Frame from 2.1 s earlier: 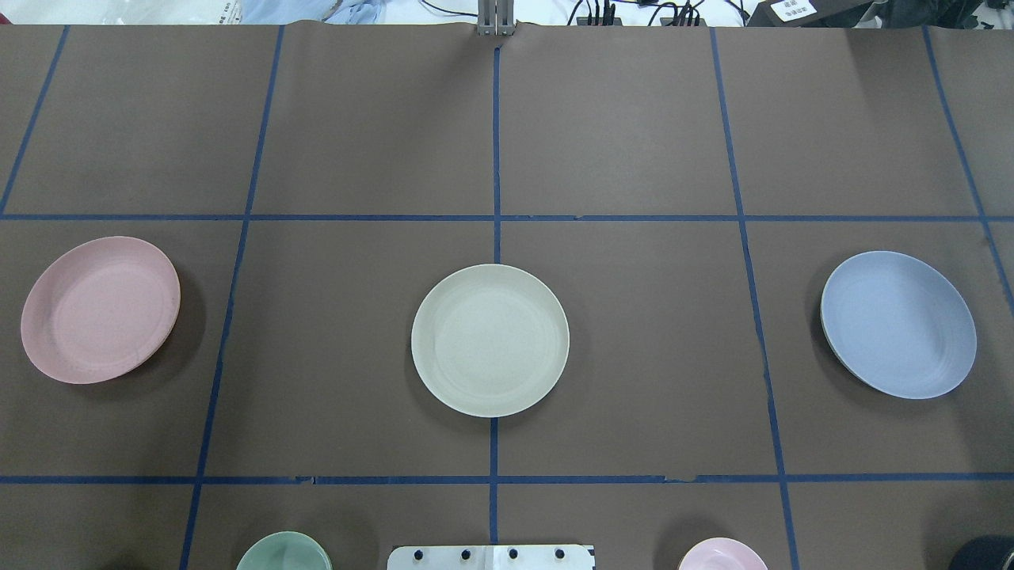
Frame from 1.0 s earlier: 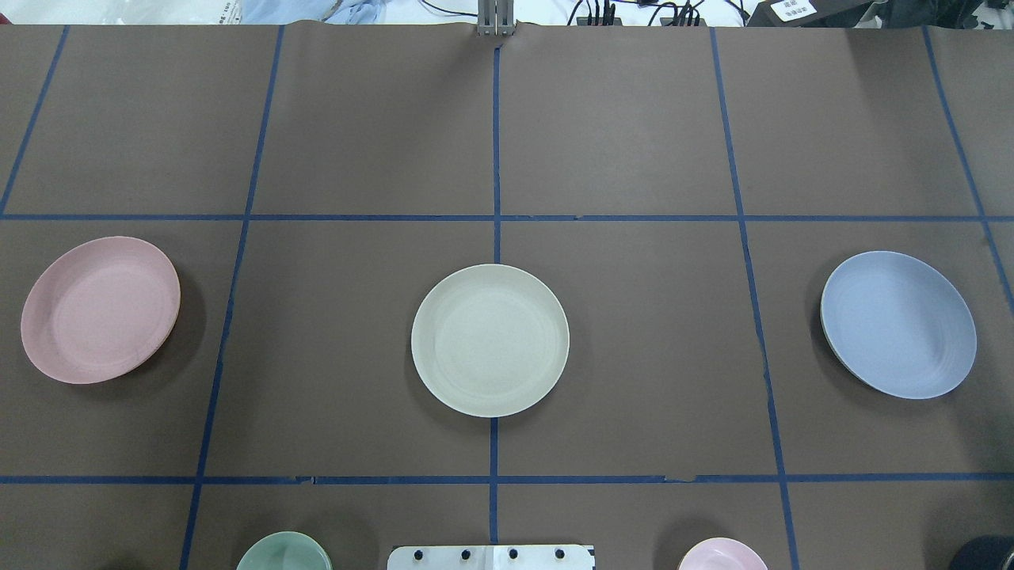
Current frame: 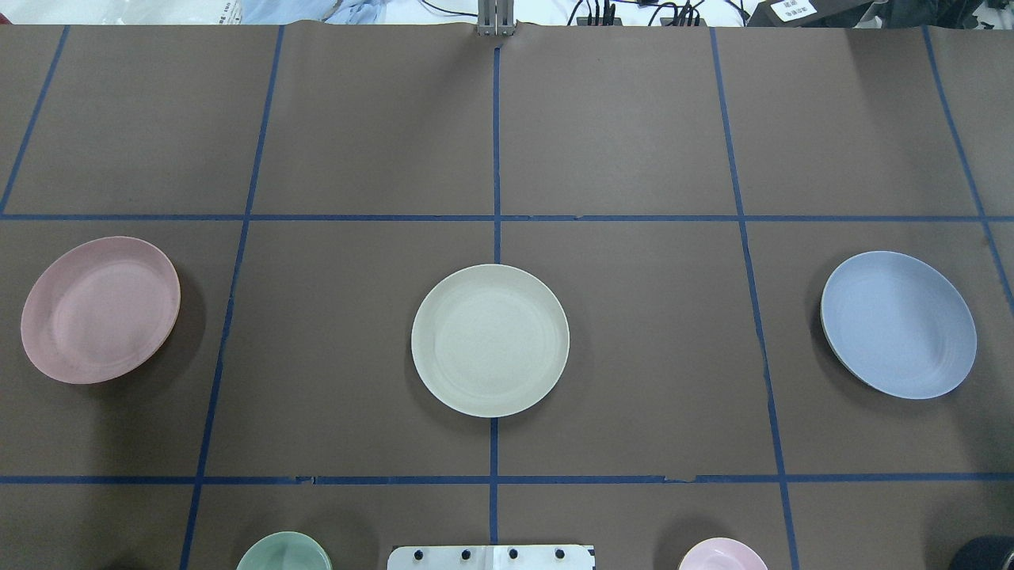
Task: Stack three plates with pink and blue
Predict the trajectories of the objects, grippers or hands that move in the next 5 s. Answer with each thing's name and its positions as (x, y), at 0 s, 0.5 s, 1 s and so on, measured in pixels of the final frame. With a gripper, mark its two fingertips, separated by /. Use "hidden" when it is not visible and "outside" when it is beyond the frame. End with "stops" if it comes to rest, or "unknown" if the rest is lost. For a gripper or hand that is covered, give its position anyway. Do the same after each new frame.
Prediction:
pink plate: (100, 309) (100, 309) (113, 315) (127, 322) (181, 303) (278, 279) (417, 307) (486, 333) stops
robot's left gripper: outside outside/(46, 270) (31, 279)/(69, 290) (62, 288)/(66, 290) (98, 278)/(101, 279) (200, 239)/(202, 240) (362, 282)/(365, 282) (411, 310)/(416, 310) (364, 280)/(405, 290) (176, 187)/(220, 223) outside/(0, 189)
robot's right gripper: outside outside outside outside outside outside outside outside outside outside (991, 294)/outside

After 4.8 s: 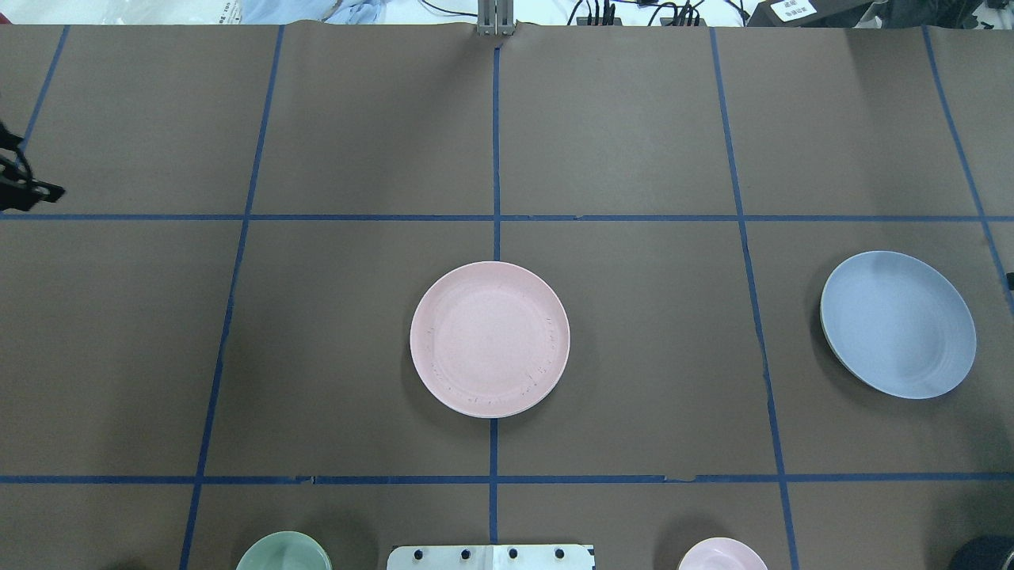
blue plate: (898, 325) (898, 325) (898, 324) (876, 313) (853, 302) (800, 266) (735, 226) (623, 245) (533, 279) (498, 311) (491, 334)
robot's left gripper: (22, 148)/(61, 196) outside outside outside outside outside outside outside stops
robot's right gripper: (1012, 281)/outside (969, 310)/outside (955, 317)/(989, 316) (948, 322)/(974, 321) (930, 299)/(933, 299) (872, 259)/(874, 259) (810, 221)/(812, 222) (710, 238)/(712, 238) (612, 283)/(614, 283) (575, 309)/(578, 309) (553, 309)/(585, 314)

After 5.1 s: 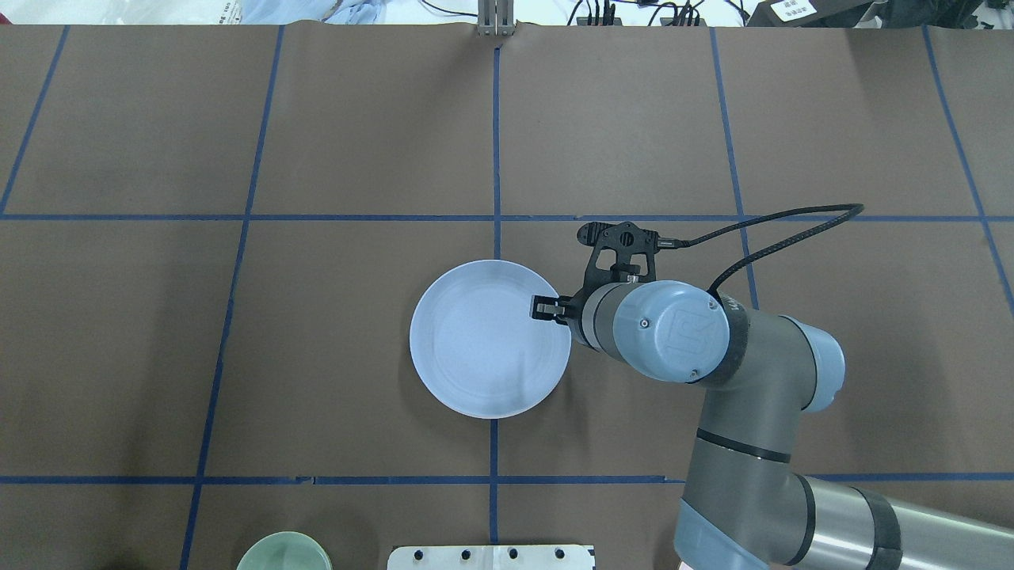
robot's right gripper: (549, 306)/(591, 312) (597, 240)/(662, 244) (755, 198)/(820, 192) (994, 223)/outside outside outside stops

